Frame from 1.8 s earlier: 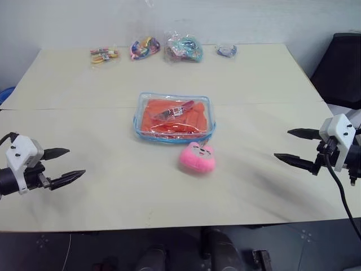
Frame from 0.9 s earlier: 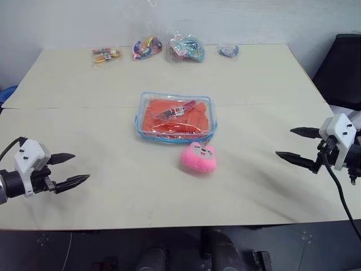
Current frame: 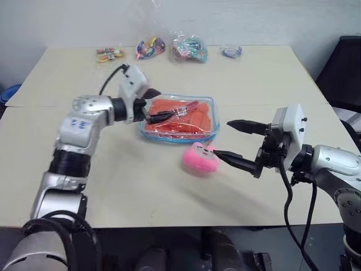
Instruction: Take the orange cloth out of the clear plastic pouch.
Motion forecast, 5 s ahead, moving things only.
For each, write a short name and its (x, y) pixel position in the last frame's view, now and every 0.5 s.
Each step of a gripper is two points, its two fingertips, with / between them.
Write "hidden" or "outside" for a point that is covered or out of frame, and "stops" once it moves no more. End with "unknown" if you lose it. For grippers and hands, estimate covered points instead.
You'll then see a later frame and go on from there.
clear plastic pouch with blue trim: (177, 117) (177, 117) (177, 117) (177, 117) (177, 117) (177, 117) (177, 117) (181, 117) (176, 120) (153, 133) (149, 136)
orange cloth: (177, 119) (177, 119) (177, 119) (177, 119) (177, 119) (177, 119) (177, 119) (180, 119) (175, 121) (154, 134) (149, 136)
pink plush bunny keychain: (200, 158) (200, 158) (200, 158) (200, 158) (200, 158) (200, 158) (200, 158) (202, 158) (202, 160) (200, 168) (198, 169)
red item in clear wrapper: (175, 111) (182, 111) (164, 105) (73, 128) (50, 135) (49, 135) (48, 136) stops
left gripper: (161, 93)/(175, 113) (171, 104)/(181, 118) (153, 103)/(156, 108) (58, 133)/(61, 138) (73, 135)/(75, 143) (120, 128)/(121, 140) (159, 121)/(159, 136) (156, 123)/(155, 138) (150, 132)/(150, 138) (127, 147)/(126, 151) (123, 143)/(124, 159)
right gripper: (227, 123)/(213, 151) (233, 124)/(216, 150) (232, 123)/(216, 149) (217, 129)/(207, 157) (218, 132)/(208, 160) (223, 134)/(212, 161) (230, 135)/(216, 163) (231, 135)/(217, 161) (231, 136)/(218, 163) (223, 151)/(217, 181) (220, 151)/(213, 180)

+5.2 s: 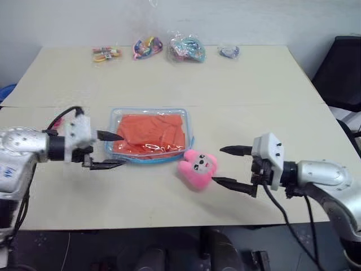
pink plush bunny keychain: (197, 169) (196, 169) (183, 176) (171, 176) (179, 175) (194, 177) (195, 175) (197, 172) (194, 172) (178, 176) (172, 176)
left gripper: (124, 139)/(126, 162) (141, 147)/(143, 172) (140, 146)/(144, 171) (148, 153)/(150, 178) (162, 165)/(165, 187) (175, 167)/(182, 187) (178, 164)/(183, 181) (184, 165)/(187, 179) (182, 168)/(183, 174) (165, 170)/(166, 177) (159, 171)/(160, 177)
right gripper: (219, 150)/(212, 178) (210, 162)/(202, 178) (196, 174)/(191, 179) (182, 175)/(177, 184) (194, 161)/(192, 182) (205, 150)/(204, 172) (207, 153)/(206, 175) (209, 156)/(208, 179) (213, 152)/(211, 174) (191, 144)/(190, 164) (181, 146)/(182, 157)

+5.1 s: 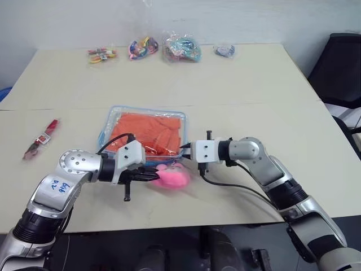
clear plastic pouch with blue trim: (144, 135) (151, 133) (166, 136) (179, 142) (182, 143) (184, 143) (186, 143) (188, 143) (196, 142) (205, 137) (207, 135)
orange cloth: (145, 135) (151, 133) (166, 136) (179, 143) (181, 144) (184, 145) (186, 145) (188, 145) (194, 144) (203, 138) (204, 135)
pink plush bunny keychain: (171, 176) (156, 171) (123, 153) (97, 138) (117, 154) (116, 151) (117, 150) (119, 150) (127, 149) (142, 151) (145, 154)
red item in clear wrapper: (42, 139) (42, 139) (42, 139) (42, 139) (43, 139) hidden hidden hidden (49, 135) stops
left gripper: (159, 171)/(160, 177) (142, 164)/(143, 171) (107, 146)/(109, 152) (80, 131)/(83, 138) (106, 142)/(111, 155) (137, 123)/(137, 148) (146, 129)/(145, 147) (155, 136)/(153, 145) (170, 143)/(169, 146) (188, 142)/(188, 145) (192, 139)/(192, 142)
right gripper: (179, 147)/(182, 155) (185, 151)/(187, 154) (200, 158)/(202, 161) (214, 167)/(215, 173) (212, 159)/(210, 180) (217, 152)/(210, 186) (218, 152)/(210, 185) (219, 152)/(210, 184) (218, 152)/(209, 180) (209, 155)/(204, 167) (210, 151)/(204, 160)

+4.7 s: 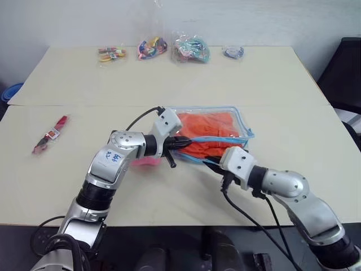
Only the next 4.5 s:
clear plastic pouch with blue trim: (207, 135) (207, 135) (206, 131) (204, 129) (200, 128) (198, 127) (199, 126) (201, 123) (204, 120) (205, 119)
orange cloth: (204, 135) (204, 135) (203, 132) (201, 130) (198, 129) (196, 128) (205, 126) (252, 114) (299, 102) (312, 105)
pink plush bunny keychain: (145, 154) (145, 154) (147, 154) (147, 155) (148, 155) (148, 156) (150, 155) (154, 153) (158, 151) (160, 150)
red item in clear wrapper: (49, 135) (49, 135) (49, 135) (49, 135) (43, 139) (42, 139) (42, 139) (45, 138) (47, 136) (49, 135)
left gripper: (192, 139)/(192, 142) (192, 139)/(192, 141) (192, 137)/(192, 140) (193, 136)/(193, 139) (193, 134)/(193, 137) (193, 132)/(193, 135) (190, 131)/(191, 135) (184, 126)/(187, 138) (177, 120)/(184, 142) (171, 113)/(178, 139)
right gripper: (205, 157)/(202, 161) (213, 147)/(205, 159) (215, 142)/(214, 155) (213, 133)/(214, 150) (202, 124)/(206, 144) (197, 128)/(200, 139) (206, 131)/(208, 135) (255, 117)/(257, 121) (304, 103)/(306, 107) (324, 98)/(325, 103)

